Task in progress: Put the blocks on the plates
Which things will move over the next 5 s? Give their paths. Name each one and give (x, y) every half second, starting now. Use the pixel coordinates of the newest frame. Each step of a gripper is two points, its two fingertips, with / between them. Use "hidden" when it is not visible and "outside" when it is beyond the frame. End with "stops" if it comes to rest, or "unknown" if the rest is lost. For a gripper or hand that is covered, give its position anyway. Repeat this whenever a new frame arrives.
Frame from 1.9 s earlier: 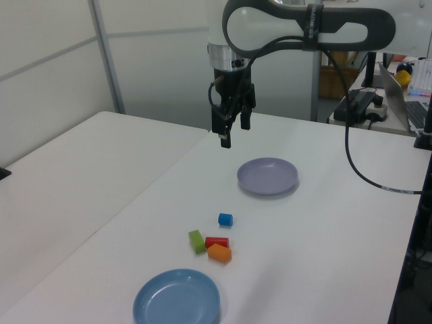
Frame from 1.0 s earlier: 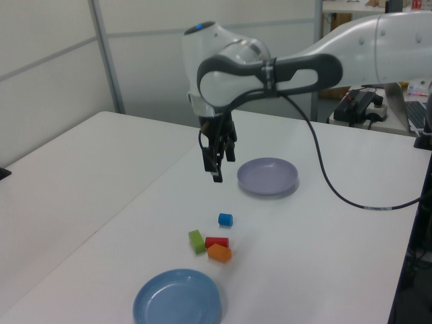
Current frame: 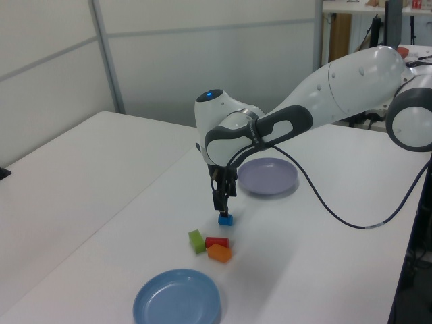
green block: (197, 242) (197, 242) (197, 242) (197, 242) (198, 239) (200, 230) (185, 273) (174, 291) stops
red cylinder block: (217, 242) (217, 242) (217, 242) (217, 242) (224, 239) (228, 232) stops
gripper: (233, 197)/(226, 216) (218, 212)/(198, 231) (200, 231)/(174, 243) (205, 227)/(185, 237) (200, 236)/(191, 241) (198, 220)/(189, 226) (187, 264)/(180, 273) (170, 285)/(163, 295) (175, 276)/(160, 296) (197, 238)/(178, 262) (221, 237)/(205, 260)

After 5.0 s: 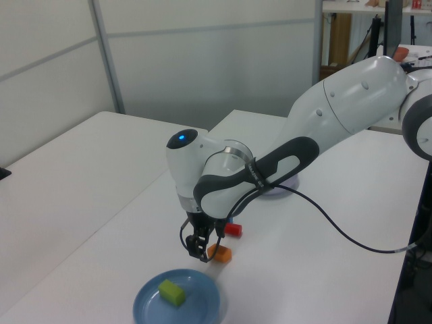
orange block: (219, 253) (221, 253) (224, 247) (219, 250) (186, 303) (181, 308) stops
red cylinder block: (230, 229) (230, 229) (230, 229) (230, 229) hidden hidden hidden (230, 229) (230, 229) (231, 227) (243, 190)
blue cylinder block: (225, 219) hidden hidden (225, 219) hidden hidden hidden (225, 219) (225, 219) hidden (229, 209)
gripper: (220, 237)/(204, 259) (231, 242)/(220, 259) (234, 245)/(228, 254) (229, 245)/(225, 256) (197, 301)/(193, 314) (191, 299)/(183, 318) (197, 254)/(183, 284) (230, 209)/(217, 232) (244, 224)/(236, 237) (245, 227)/(240, 235) (253, 193)/(249, 200)

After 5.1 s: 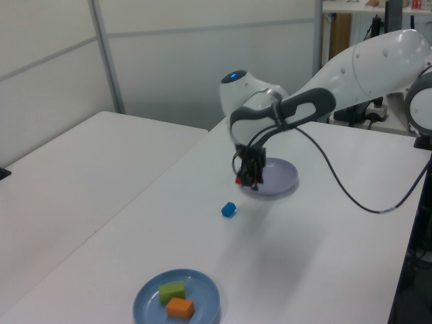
red cylinder block: (246, 180) (261, 173) (269, 171) (268, 173) stops
blue cylinder block: (229, 209) (229, 209) (229, 209) (229, 209) (229, 209) (229, 209) (233, 205) (252, 172) (266, 168) (268, 176) (268, 180)
gripper: (261, 182)/(256, 189) (282, 170)/(278, 176) (280, 171)/(274, 180) (263, 168)/(252, 183) (246, 185)/(231, 200) (236, 203)/(220, 216) (233, 207)/(225, 212) (253, 170)/(245, 175) (270, 165)/(262, 171) (270, 175)/(262, 180) (271, 171)/(257, 181)

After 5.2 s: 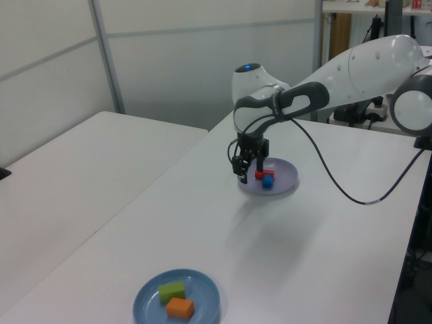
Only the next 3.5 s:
gripper: (261, 171)/(246, 182) (249, 164)/(233, 178) (245, 150)/(226, 167) (255, 134)/(236, 150) (257, 133)/(239, 149) (256, 127)/(237, 141) (254, 122)/(237, 138) (254, 122)/(237, 138)

